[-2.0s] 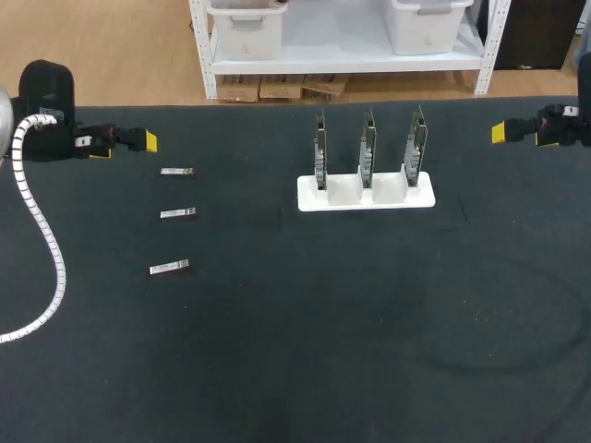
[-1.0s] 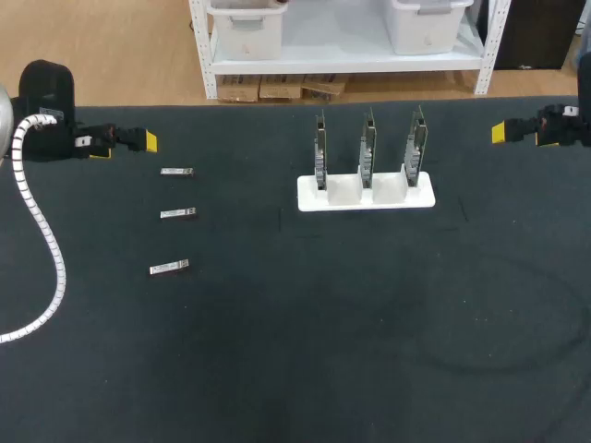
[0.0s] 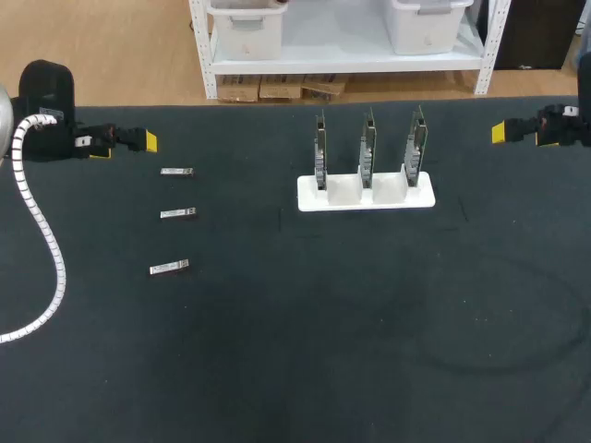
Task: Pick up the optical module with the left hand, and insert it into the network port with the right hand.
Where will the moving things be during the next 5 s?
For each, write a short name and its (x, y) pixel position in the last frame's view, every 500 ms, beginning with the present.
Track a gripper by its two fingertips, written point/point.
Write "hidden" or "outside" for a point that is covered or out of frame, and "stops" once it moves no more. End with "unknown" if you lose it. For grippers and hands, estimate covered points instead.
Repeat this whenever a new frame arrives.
robot's left gripper: (108, 152)/(151, 147) (100, 147)/(142, 156) (107, 130)/(135, 159) (116, 123)/(143, 149) (109, 110)/(133, 145) (136, 119)/(140, 162) (149, 120)/(149, 160) (160, 138)/(160, 174) (170, 153)/(166, 189) (177, 159)/(173, 195) (177, 158)/(173, 194)

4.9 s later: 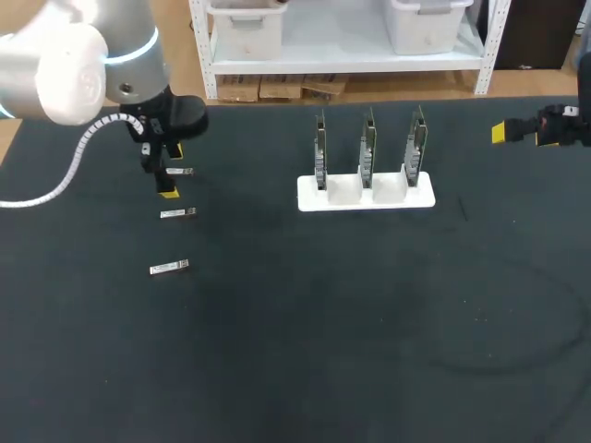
silver optical module: (176, 172) (176, 172) (176, 172) (176, 172) (176, 171) (176, 167) (172, 146) (164, 111) (165, 98) (188, 87) (204, 77)
robot's left gripper: (176, 158)/(172, 194) (171, 154)/(170, 190) (171, 158)/(170, 193) (170, 163)/(169, 196) (167, 167)/(168, 195) (164, 176)/(165, 181) (161, 155)/(162, 159) (151, 113)/(154, 118) (145, 114)/(148, 119) (178, 96)/(181, 101) (200, 89)/(202, 94)

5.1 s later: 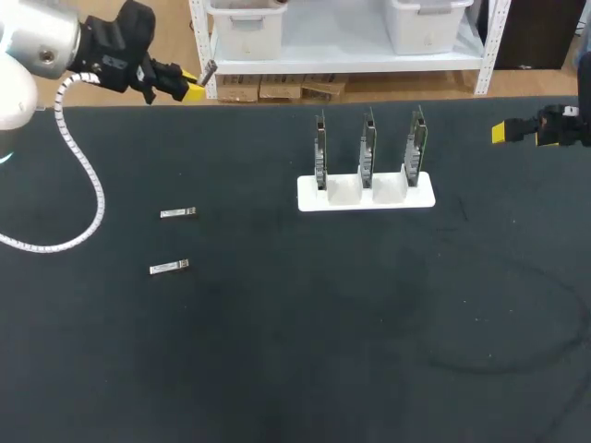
silver optical module: (206, 75) (210, 72) (243, 72) (276, 71) (291, 68) (307, 71) (321, 79) (319, 88) stops
robot's left gripper: (198, 88)/(200, 93) (201, 86)/(203, 91) (261, 84)/(262, 89) (277, 83)/(278, 88) (290, 82)/(290, 87) (306, 86)/(307, 91) (322, 93)/(323, 98) (319, 102)/(320, 107) stops

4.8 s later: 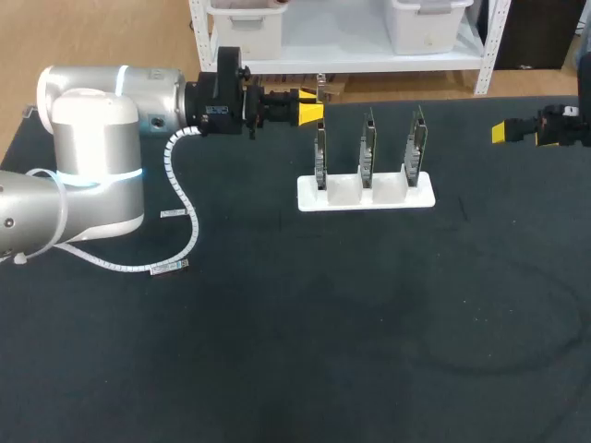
robot's right gripper: (496, 137)/(537, 140) (496, 137)/(537, 140) (496, 137)/(537, 140) (496, 137)/(537, 140) (496, 137)/(537, 140) (497, 130)/(538, 131) (449, 89)/(484, 77) (446, 74)/(472, 66) (402, 56)/(415, 36) (391, 59)/(396, 39) (370, 67)/(365, 42)

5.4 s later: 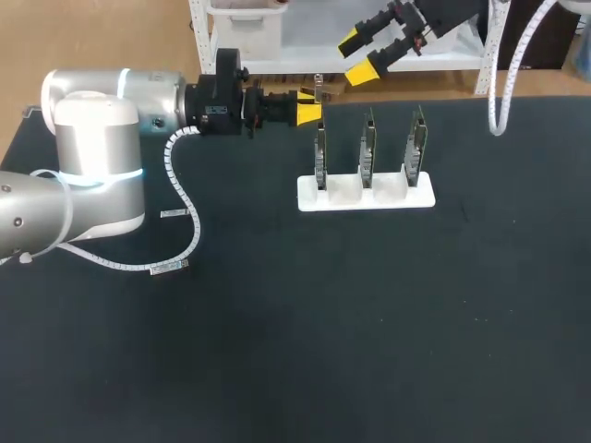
robot's left gripper: (320, 105)/(320, 109) (320, 105)/(320, 109) (320, 105)/(320, 109) (320, 105)/(320, 109) (320, 105)/(320, 109) (320, 105)/(320, 109) (319, 104)/(320, 109) (319, 94)/(321, 122) (319, 89)/(320, 123) (311, 104)/(309, 141) (308, 109)/(308, 143)
robot's right gripper: (349, 78)/(341, 53) (333, 80)/(328, 52) (327, 90)/(324, 59) (317, 97)/(316, 65) (311, 97)/(309, 66) (311, 86)/(309, 71) (311, 82)/(311, 78) (318, 78)/(317, 73) (324, 77)/(323, 72) stops

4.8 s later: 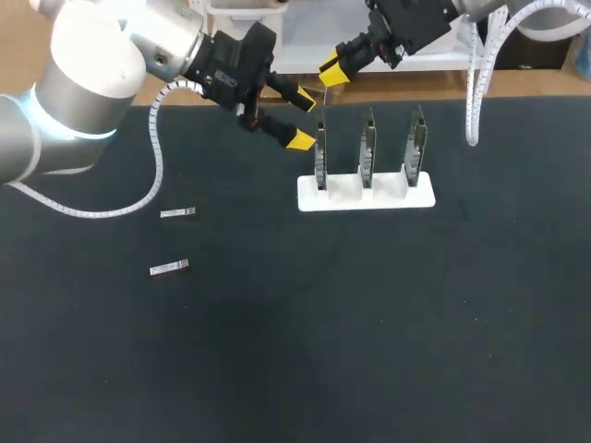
silver optical module: (327, 90) (326, 91) (327, 94) (329, 99) (324, 103) (319, 107) stops
robot's right gripper: (323, 79)/(322, 74) (323, 79)/(322, 74) (323, 82)/(322, 77) (325, 87)/(323, 82) (316, 91)/(315, 86) (313, 95)/(311, 90) (316, 90)/(315, 85) (320, 90)/(319, 85) (316, 97)/(315, 92) stops

